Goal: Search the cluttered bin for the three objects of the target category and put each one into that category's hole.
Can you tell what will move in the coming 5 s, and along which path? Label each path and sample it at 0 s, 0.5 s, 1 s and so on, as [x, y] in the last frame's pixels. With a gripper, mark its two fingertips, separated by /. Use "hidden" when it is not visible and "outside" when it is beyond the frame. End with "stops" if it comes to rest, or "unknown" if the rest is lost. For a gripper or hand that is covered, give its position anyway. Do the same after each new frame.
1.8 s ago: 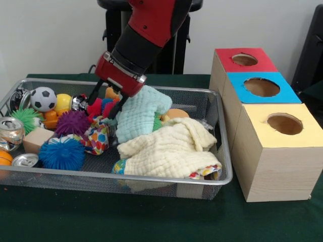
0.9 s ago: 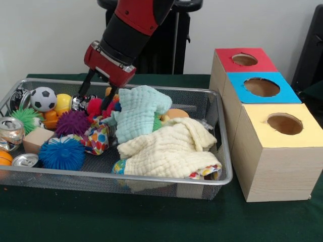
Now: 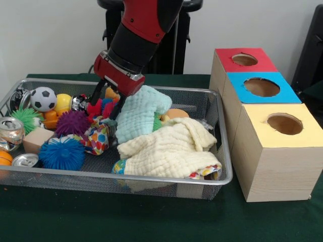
crushed clear plastic bottle: [112, 135] [112, 136] [113, 138] [115, 137] [121, 131] [123, 131] [112, 148] [111, 147] [111, 143] [110, 121] [110, 81]
light blue cloth: [140, 113] [140, 115] [141, 119] [142, 119] [147, 115] [148, 115] [145, 120] [144, 120] [144, 118] [146, 113] [143, 104]
green spiky ball: [150, 124] [151, 124] [152, 125] [153, 126] [159, 123] [160, 122] [155, 126] [154, 126] [150, 129] [141, 130] [123, 134]
colorful polka-dot cloth: [94, 138] [93, 138] [94, 138] [95, 137] [96, 136] [97, 137] [91, 144] stops
gripper: [105, 115]/[91, 104] [114, 128]/[100, 118] [116, 137]/[102, 127] [120, 142]/[108, 132] [126, 134]/[116, 125] [136, 136]/[125, 127] [127, 156]/[113, 149] [121, 150]/[118, 148] [120, 146]/[120, 146] [118, 126]/[118, 126] [121, 83]/[121, 83]

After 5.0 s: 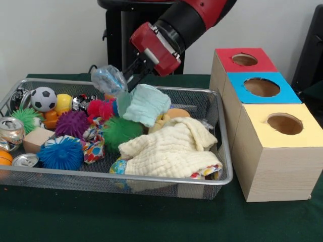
crushed clear plastic bottle: [110, 81] [77, 102] [66, 65] [82, 89] [102, 119] [107, 126] [119, 120] [125, 113] [113, 106] [100, 115] [94, 122]
light blue cloth: [143, 104] [131, 112] [100, 110] [114, 120] [125, 128] [128, 130] [139, 124] [146, 119] [141, 117] [138, 118] [137, 118]
green spiky ball: [123, 134] [122, 138] [115, 143] [115, 143] hidden hidden [123, 141] [122, 140] [120, 142] stops
gripper: [121, 82]/[121, 82] [86, 104]/[86, 104] [78, 66]/[78, 66] [96, 89]/[96, 89] [111, 122]/[111, 122] [115, 131]/[115, 130] [144, 131]/[128, 123] [149, 124]/[132, 117] [136, 114]/[121, 105] [109, 110]/[95, 99] [87, 106]/[73, 94]

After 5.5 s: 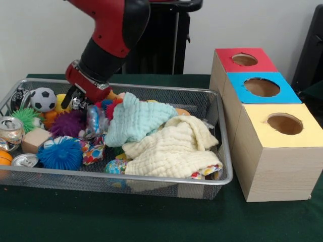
crushed clear plastic bottle: [95, 122] [95, 130] [93, 131] [92, 129] [92, 129] [92, 129] [92, 129] [92, 129] [91, 129] [90, 131] [90, 132]
pink and blue spiky toy: [107, 108] [107, 110] [114, 103] [117, 98] [112, 104] [109, 104] [109, 104] [108, 105] [108, 106] stops
gripper: [74, 118]/[62, 107] [85, 131]/[73, 122] [101, 130]/[88, 122] [118, 97]/[104, 87] [109, 98]/[96, 88] [107, 110]/[92, 100] [110, 116]/[94, 107] [111, 119]/[95, 110] [102, 125]/[86, 116] [97, 129]/[82, 120] [96, 130]/[81, 121]

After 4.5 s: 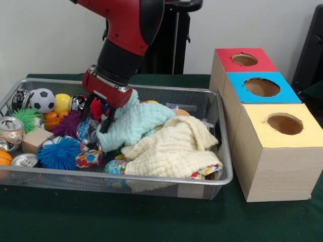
crushed clear plastic bottle: [90, 132] [90, 132] [90, 130] [90, 130] [90, 130] [91, 132] [89, 137] [88, 141] [86, 144] [83, 144] [86, 146]
colorful polka-dot cloth: [90, 149] [90, 149] [90, 149] [90, 149] [90, 149] [90, 150] [87, 152] [86, 155] [85, 157] stops
gripper: [97, 129]/[82, 120] [96, 130]/[81, 121] [90, 124]/[75, 114] [84, 113]/[69, 103] [89, 118]/[75, 108] [99, 126]/[85, 116] [96, 136]/[82, 126] [91, 139]/[77, 129] [84, 135]/[81, 133] [79, 134]/[79, 134] [81, 130]/[81, 130]

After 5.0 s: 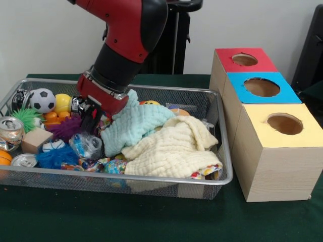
crushed clear plastic bottle: [86, 146] [94, 146] stops
gripper: [81, 130]/[81, 130] [81, 117]/[81, 117] [73, 116]/[73, 116] [71, 143]/[57, 134] [91, 154]/[76, 146] [118, 149]/[103, 142] [126, 140]/[109, 133] [121, 136]/[105, 129] [108, 135]/[93, 126] [105, 136]/[89, 128] [101, 134]/[85, 126]

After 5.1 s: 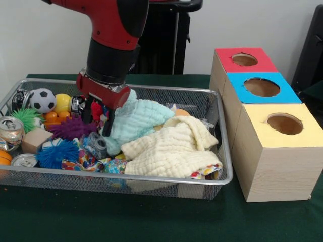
purple spiky ball: [73, 130] [73, 130] [73, 130] [73, 130] [71, 129] [67, 128] [66, 128] [68, 128] [69, 128] [72, 128] [72, 128]
gripper: [100, 132]/[84, 124] [105, 121]/[89, 112] [105, 127]/[89, 118] [106, 135]/[90, 127] [103, 137]/[89, 129] [96, 141]/[82, 132] [94, 142]/[80, 134] [86, 138]/[86, 138] [87, 138]/[87, 138] [97, 127]/[97, 127] [97, 116]/[97, 116]

